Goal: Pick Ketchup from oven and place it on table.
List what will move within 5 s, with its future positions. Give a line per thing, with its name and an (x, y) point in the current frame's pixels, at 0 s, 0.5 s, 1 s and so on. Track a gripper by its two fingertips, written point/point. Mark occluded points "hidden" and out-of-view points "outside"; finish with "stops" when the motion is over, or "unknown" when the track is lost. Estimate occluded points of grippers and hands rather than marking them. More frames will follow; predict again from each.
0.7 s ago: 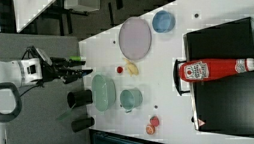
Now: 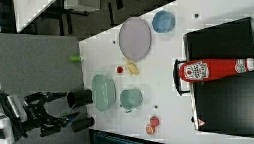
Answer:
red ketchup bottle: (214, 69) (214, 69) (214, 69) (215, 69) (215, 69) (216, 69) (216, 68) (187, 65) (121, 59) (109, 66) (129, 76)
robot gripper: (67, 94)/(79, 113) (114, 83)/(126, 106) (162, 71)/(173, 98) (179, 67)/(188, 92) (188, 65)/(194, 86) (193, 64)/(198, 83) (192, 64)/(199, 83) (166, 63)/(175, 81) (107, 59)/(120, 74) (101, 67)/(112, 79) (122, 77)/(131, 86)

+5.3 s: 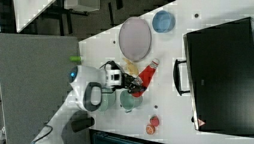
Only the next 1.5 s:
red ketchup bottle: (145, 79) (162, 83) stops
robot gripper: (137, 80)/(146, 88) (152, 82)/(159, 93) (116, 70)/(126, 82) (80, 57)/(94, 72)

